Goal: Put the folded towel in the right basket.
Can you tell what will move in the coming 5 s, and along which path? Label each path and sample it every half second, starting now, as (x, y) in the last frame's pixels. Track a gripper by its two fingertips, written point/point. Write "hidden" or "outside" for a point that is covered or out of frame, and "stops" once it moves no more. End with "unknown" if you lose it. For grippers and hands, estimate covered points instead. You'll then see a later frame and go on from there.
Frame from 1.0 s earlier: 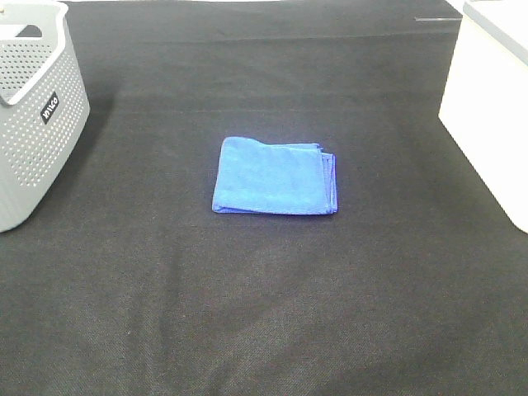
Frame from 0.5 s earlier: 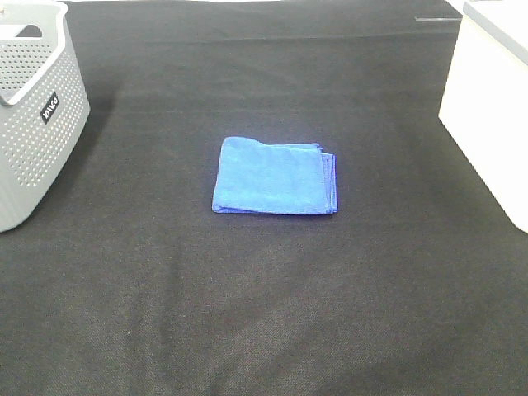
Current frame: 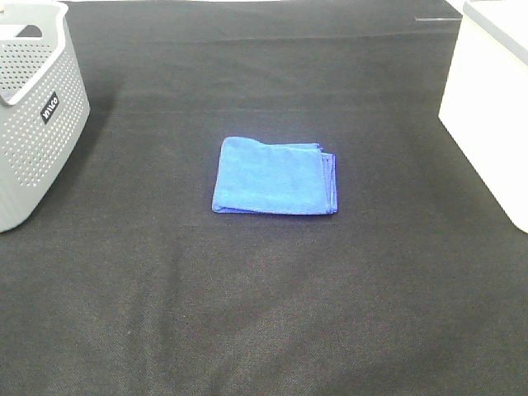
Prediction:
black robot gripper: outside outside outside outside outside outside outside outside (308, 139)/(364, 164) (300, 158)/(352, 180) (264, 148)/(315, 171)

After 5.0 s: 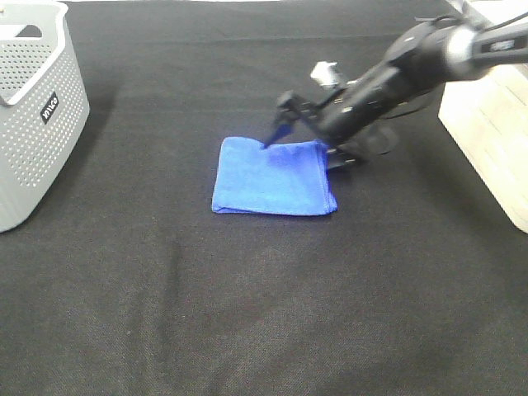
folded blue towel: (272, 177) (261, 180) (285, 121) (323, 17) hidden hidden hidden hidden hidden hidden hidden
black robot gripper: (264, 148)/(315, 171) (253, 166)/(287, 174) (257, 169)/(282, 174) outside outside outside outside outside outside outside outside

